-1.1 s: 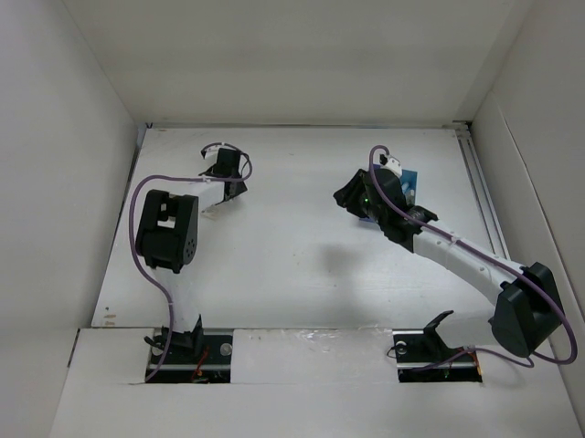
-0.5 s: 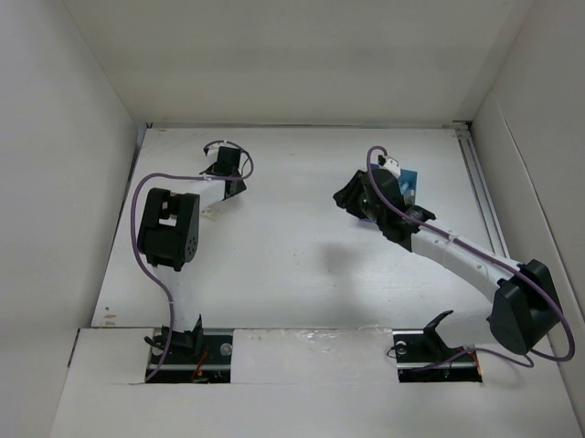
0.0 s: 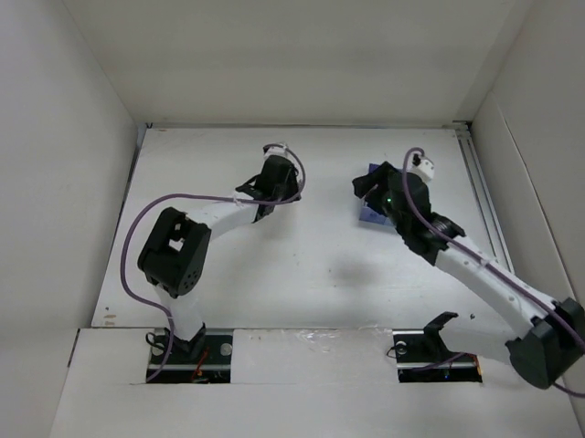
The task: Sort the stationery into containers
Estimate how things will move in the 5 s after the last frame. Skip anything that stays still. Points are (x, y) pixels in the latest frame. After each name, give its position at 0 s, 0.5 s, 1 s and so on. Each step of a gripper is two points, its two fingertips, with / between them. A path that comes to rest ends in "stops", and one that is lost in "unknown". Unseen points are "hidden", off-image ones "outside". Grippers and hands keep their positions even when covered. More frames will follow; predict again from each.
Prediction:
white eraser: hidden (366, 174) (394, 179) hidden (399, 203) (399, 203) hidden hidden hidden hidden hidden
left gripper: (292, 192)/(298, 197) (362, 172)/(366, 181) (390, 177)/(395, 186) (398, 181)/(403, 189) (398, 176)/(401, 193) (362, 172)/(368, 183) (233, 200)/(247, 210) (217, 211)/(229, 223) (206, 210)/(214, 225) (207, 209)/(212, 223) (211, 208)/(214, 220)
right gripper: (353, 182)/(356, 193) (415, 172)/(416, 191) (411, 175)/(413, 193) (405, 176)/(408, 193) (400, 177)/(403, 193) (403, 185)/(406, 198) (369, 189)/(374, 201) (360, 189)/(366, 200) (357, 189)/(364, 200) stops

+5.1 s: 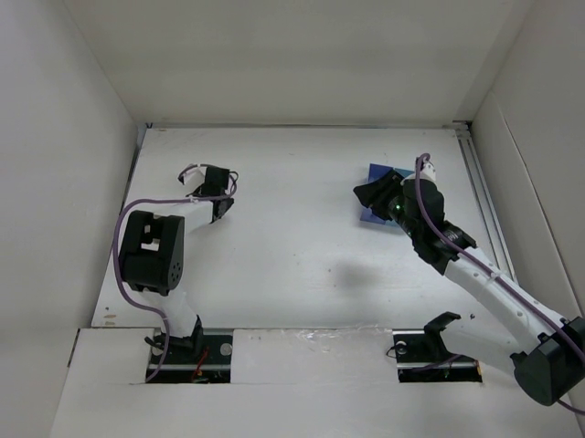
cream rectangular eraser: hidden hidden (383, 178) (405, 181) (409, 180) hidden hidden hidden (408, 187) hidden hidden
left gripper: (211, 208)/(214, 219) (327, 168)/(329, 177) (378, 173)/(382, 183) (399, 177)/(404, 186) (403, 173)/(408, 186) (402, 169)/(406, 190) (385, 165)/(395, 188) (355, 152)/(374, 175) (297, 169)/(326, 183) (252, 198)/(285, 204) (240, 205)/(273, 209)
right gripper: (354, 190)/(360, 201) (356, 189)/(362, 200) (376, 180)/(380, 194) (392, 181)/(396, 196) (389, 183)/(393, 198) (389, 183)/(393, 198) (389, 183)/(393, 198) (389, 183)/(393, 198) (383, 185)/(388, 199) (375, 183)/(379, 197) (374, 183)/(378, 197)

